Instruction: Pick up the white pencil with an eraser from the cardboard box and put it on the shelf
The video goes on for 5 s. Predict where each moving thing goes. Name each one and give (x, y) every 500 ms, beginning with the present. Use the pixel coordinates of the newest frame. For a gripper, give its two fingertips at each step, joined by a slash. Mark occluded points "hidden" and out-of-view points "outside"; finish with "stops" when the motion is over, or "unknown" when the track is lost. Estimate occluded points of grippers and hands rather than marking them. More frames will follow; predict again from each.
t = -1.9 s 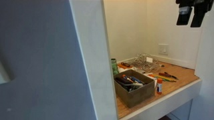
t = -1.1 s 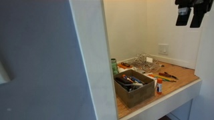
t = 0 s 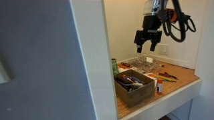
gripper: (152, 51)/(140, 53) (144, 57)/(133, 59) (144, 56)/(133, 59) (140, 59)/(130, 62) (135, 67)/(130, 69) (135, 72)/(131, 73) (134, 74)/(132, 75) (134, 76)/(132, 77) (134, 78)/(132, 79) (134, 78)/(132, 79) (133, 79)/(132, 80)

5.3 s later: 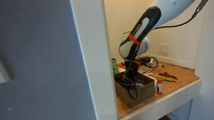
white pencil with eraser: (134, 81) (134, 78) (133, 74) (136, 67) (147, 64) (156, 64) (161, 65) (161, 65) hidden hidden hidden
gripper: (133, 80)/(131, 80) (132, 79)/(131, 79) (133, 73)/(132, 74) (136, 67)/(135, 67) (146, 62)/(145, 62) (159, 60)/(158, 60) (165, 63)/(164, 64) (164, 64)/(164, 65) (163, 65)/(163, 66) (159, 70)/(158, 70) (155, 73)/(155, 74)

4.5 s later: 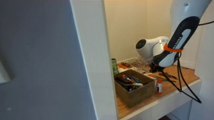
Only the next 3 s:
gripper: (159, 70)/(158, 71) (155, 73)/(154, 74) (154, 74)/(153, 75) (153, 71)/(150, 77) (151, 64)/(146, 72) (152, 60)/(146, 68) (159, 55)/(152, 61)

